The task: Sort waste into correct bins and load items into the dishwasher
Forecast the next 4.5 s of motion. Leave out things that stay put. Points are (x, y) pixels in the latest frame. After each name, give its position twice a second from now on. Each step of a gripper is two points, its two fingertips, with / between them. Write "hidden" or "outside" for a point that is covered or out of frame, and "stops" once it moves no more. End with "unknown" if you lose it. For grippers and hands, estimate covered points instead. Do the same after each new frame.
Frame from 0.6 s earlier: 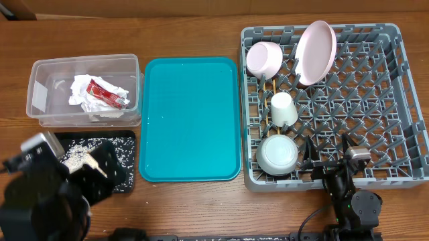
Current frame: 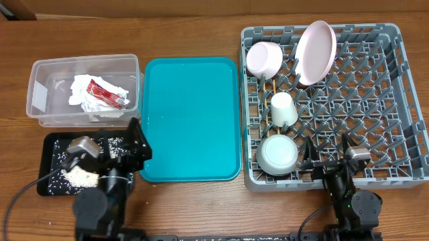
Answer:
robot's left gripper: (105, 129)/(134, 118) (114, 134)/(143, 130) (115, 142)/(151, 141) stops

